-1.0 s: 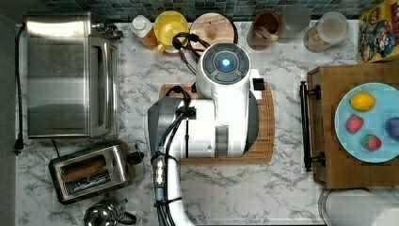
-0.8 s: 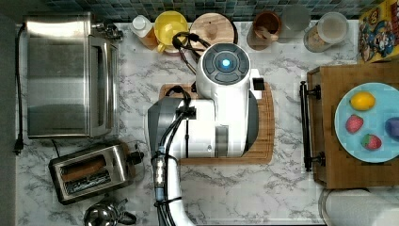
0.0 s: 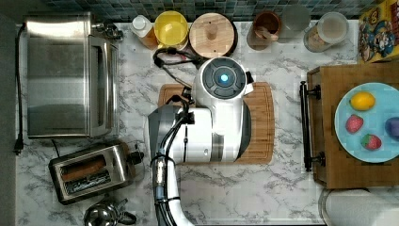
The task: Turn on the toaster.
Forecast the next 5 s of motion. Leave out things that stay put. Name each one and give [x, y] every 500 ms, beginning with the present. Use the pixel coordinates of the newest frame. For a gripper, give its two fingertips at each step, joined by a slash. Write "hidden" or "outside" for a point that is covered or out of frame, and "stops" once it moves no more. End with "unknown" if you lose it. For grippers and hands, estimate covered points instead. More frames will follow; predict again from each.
gripper: [208, 104]/[202, 102] [188, 123]/[182, 122] [162, 138]/[155, 139] [149, 144]/[144, 146] [144, 148]/[138, 149] [142, 154]/[136, 156] [143, 152]/[138, 153] [144, 151]/[139, 153] [143, 148]/[138, 149] stops

